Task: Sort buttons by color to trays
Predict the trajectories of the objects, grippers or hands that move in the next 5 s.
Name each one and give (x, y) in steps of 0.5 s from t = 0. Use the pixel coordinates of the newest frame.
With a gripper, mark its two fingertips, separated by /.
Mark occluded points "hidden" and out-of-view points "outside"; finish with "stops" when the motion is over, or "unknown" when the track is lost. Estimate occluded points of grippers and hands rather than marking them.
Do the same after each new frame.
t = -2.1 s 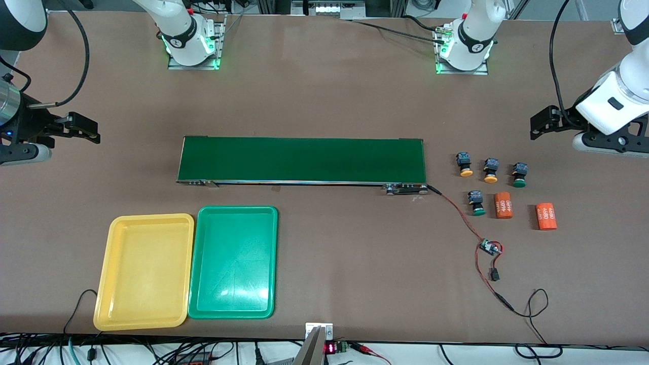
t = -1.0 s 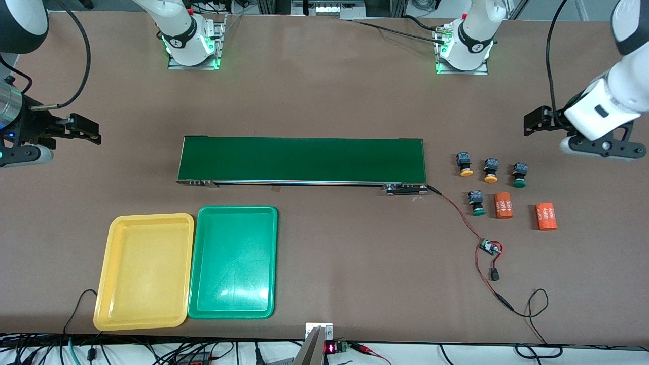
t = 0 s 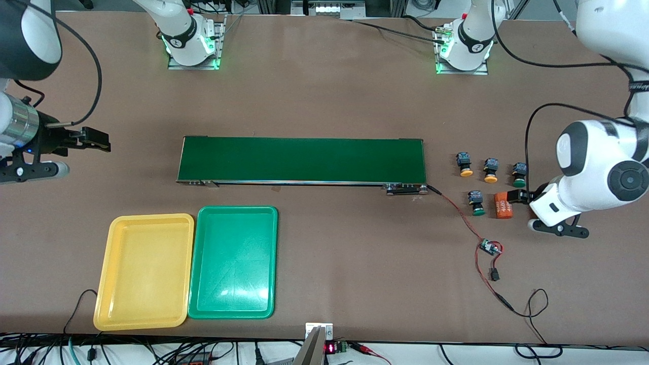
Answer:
orange cylinder: (503, 205) (503, 205) (504, 205) (514, 211) (492, 201) hidden (389, 166) (380, 162) (378, 159) (373, 155) (368, 155)
robot's left gripper: (511, 200)/(542, 205) (496, 209)/(524, 214) (494, 206)/(515, 209) (509, 209)/(524, 212) (486, 194)/(500, 202) (420, 163)/(430, 175) (386, 155)/(389, 170) (384, 156)/(386, 170) (387, 150)/(391, 177) (413, 151)/(424, 180) (447, 174)/(474, 194)

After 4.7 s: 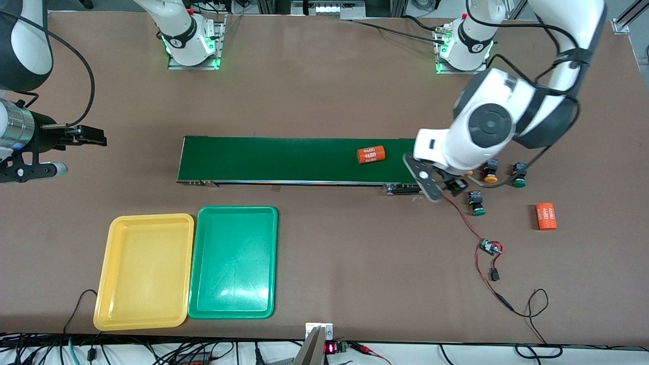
orange cylinder: (371, 154) (365, 156) (360, 157) (354, 157) (349, 157) (343, 157) (336, 157) (331, 157) (324, 156) (318, 156) (312, 156)
green push button: (477, 203) hidden hidden (477, 203) (477, 202) (472, 198) (444, 184) hidden (375, 155) (369, 155) (363, 155)
robot's left gripper: (426, 160)/(445, 187) (463, 188)/(493, 203) (476, 203)/(506, 204) (467, 207)/(494, 207) (466, 202)/(483, 202) (468, 198)/(480, 198) (416, 170)/(428, 172) (376, 153)/(388, 154) (377, 153)/(401, 154) (449, 172)/(480, 174) (508, 184)/(539, 188)
robot's right gripper: (66, 146)/(104, 142) (67, 146)/(104, 142) (70, 145)/(107, 141) (78, 140)/(114, 137) (99, 123)/(131, 120) (128, 121)/(161, 120) (181, 121)/(212, 122) (190, 123)/(221, 125) stops

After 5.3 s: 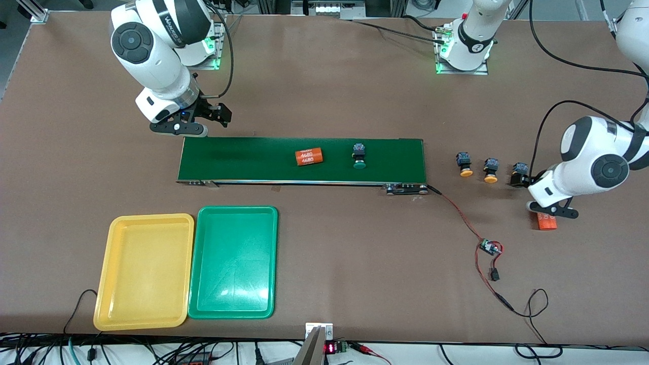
orange cylinder: (308, 156) (303, 156) (297, 156) (291, 156) (285, 156) (279, 156) (273, 156) (267, 156) (261, 156) (254, 156) (248, 156)
orange cylinder: (546, 216) (546, 216) (546, 216) (546, 216) (546, 216) (546, 216) (546, 216) (546, 216) (546, 216) (546, 216) (532, 210)
green push button: (359, 155) (353, 155) (346, 155) (341, 155) (336, 155) (329, 155) (323, 155) (317, 155) (310, 155) (304, 155) (298, 154)
green push button: (519, 174) (519, 174) (518, 175) (510, 176) hidden hidden hidden (378, 160) (371, 160) (365, 160) (358, 160)
robot's left gripper: (515, 183)/(543, 189) (508, 173)/(533, 178) (510, 172)/(521, 174) (500, 175)/(513, 180) (410, 158)/(423, 163) (383, 157)/(396, 160) (384, 158)/(412, 162) (463, 179)/(495, 185) (520, 208)/(552, 215) (529, 216)/(560, 221) (528, 215)/(555, 219)
robot's right gripper: (194, 123)/(224, 125) (194, 123)/(224, 125) (194, 123)/(224, 125) (193, 123)/(224, 125) (193, 123)/(224, 125) (193, 123)/(223, 125) (192, 123)/(223, 125) (193, 123)/(223, 125) (213, 129)/(243, 129) (235, 134)/(264, 135) (245, 144)/(273, 146)

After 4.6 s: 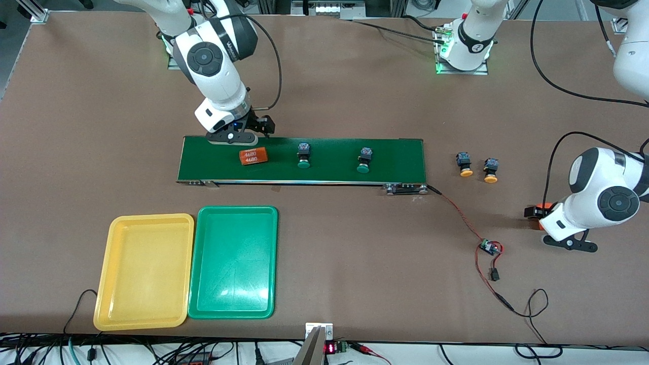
orange cylinder: (253, 156) (247, 156) (240, 156) (233, 156) (227, 156) (220, 155) (214, 155) (208, 155) (202, 155) hidden hidden
orange cylinder: (546, 216) (530, 209) (514, 202) (499, 196) hidden (401, 173) hidden hidden (368, 155) (364, 158) (358, 158)
green push button: (303, 155) (297, 154) (291, 153) (285, 152) (282, 151) (274, 154) (237, 171) (199, 189) (193, 217) (212, 231) (218, 236)
green push button: (364, 160) (357, 160) (351, 160) (344, 160) (339, 160) (332, 160) (326, 160) (320, 159) (314, 159) (307, 159) (301, 159)
robot's left gripper: (530, 216)/(561, 220) (528, 215)/(553, 219) (526, 214)/(542, 218) (486, 197)/(499, 206) (441, 178)/(447, 192) (406, 163)/(409, 177) (382, 150)/(385, 164) (384, 148)/(391, 175) (432, 170)/(448, 197) (453, 173)/(476, 196) (476, 180)/(507, 191)
robot's right gripper: (237, 135)/(266, 136) (247, 145)/(275, 148) (256, 149)/(284, 153) (264, 150)/(291, 154) (269, 153)/(288, 156) (269, 158)/(280, 159) (225, 166)/(239, 168) (192, 187)/(206, 189) (185, 218)/(199, 218) (206, 238)/(219, 237) (201, 238)/(225, 237)

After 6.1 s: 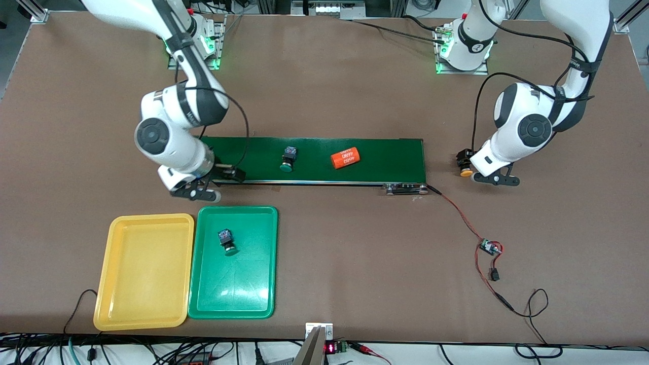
orange cylinder: (345, 158) (339, 158) (333, 157) (327, 157) (321, 157) (315, 157) (309, 157) (303, 157) (296, 157) (291, 157) (285, 157)
green push button: (288, 159) (282, 159) (276, 159) (270, 159) (265, 159) (261, 158) (240, 172) (197, 196) (187, 215) (205, 229) (216, 238)
yellow push button: (464, 164) (464, 163) (463, 163) (462, 162) hidden hidden (378, 157) (375, 157) (368, 157) (362, 157) (356, 157)
robot's left gripper: (463, 162)/(490, 165) (452, 166)/(478, 163) (456, 162)/(469, 161) (456, 159)/(467, 159) (406, 149)/(418, 150) (382, 152)/(393, 154) (378, 153)/(402, 156) (442, 160)/(471, 159) (486, 166)/(518, 169) (482, 170)/(509, 172) (480, 168)/(499, 170)
robot's right gripper: (214, 176)/(241, 180) (239, 158)/(266, 162) (240, 159)/(268, 161) (241, 160)/(268, 164) (243, 161)/(270, 166) (249, 163)/(265, 166) (242, 175)/(252, 176) (187, 202)/(198, 202) (173, 230)/(184, 229) (197, 245)/(207, 243) (202, 247)/(221, 244)

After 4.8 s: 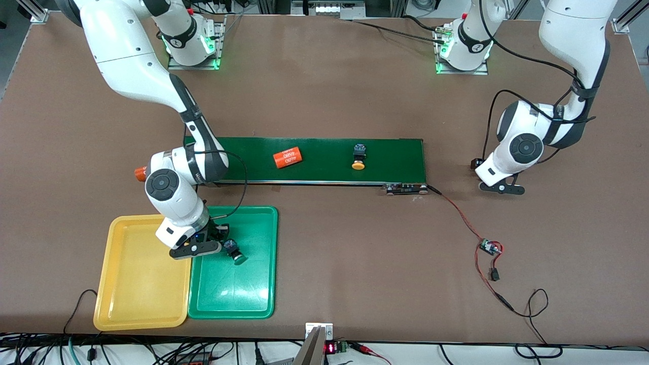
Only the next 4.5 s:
orange cylinder: (287, 157) (281, 157) (274, 157) (268, 157) (262, 157) (256, 157) (249, 157) hidden hidden hidden
yellow push button: (359, 157) (352, 157) (346, 157) (340, 157) (334, 157) (328, 157) (321, 157) (315, 157) (308, 156) (302, 156)
yellow push button: hidden hidden hidden hidden hidden (390, 162) (383, 162) (376, 162) (370, 162) (364, 162)
robot's left gripper: (478, 168)/(504, 170) (483, 168)/(496, 169) (453, 162)/(465, 164) (397, 156)/(409, 158) (388, 158)/(402, 161) (398, 152)/(427, 157) (446, 125)/(481, 129) (515, 119)/(556, 122) (550, 134)/(592, 137) (547, 133)/(589, 137)
robot's right gripper: (209, 246)/(220, 244) (193, 248)/(222, 244) (178, 222)/(209, 219) (164, 195)/(197, 192) (158, 175)/(192, 172) (132, 184)/(164, 186) (150, 185)/(179, 190) (202, 184)/(230, 190) (232, 172)/(260, 177) (248, 167)/(275, 175)

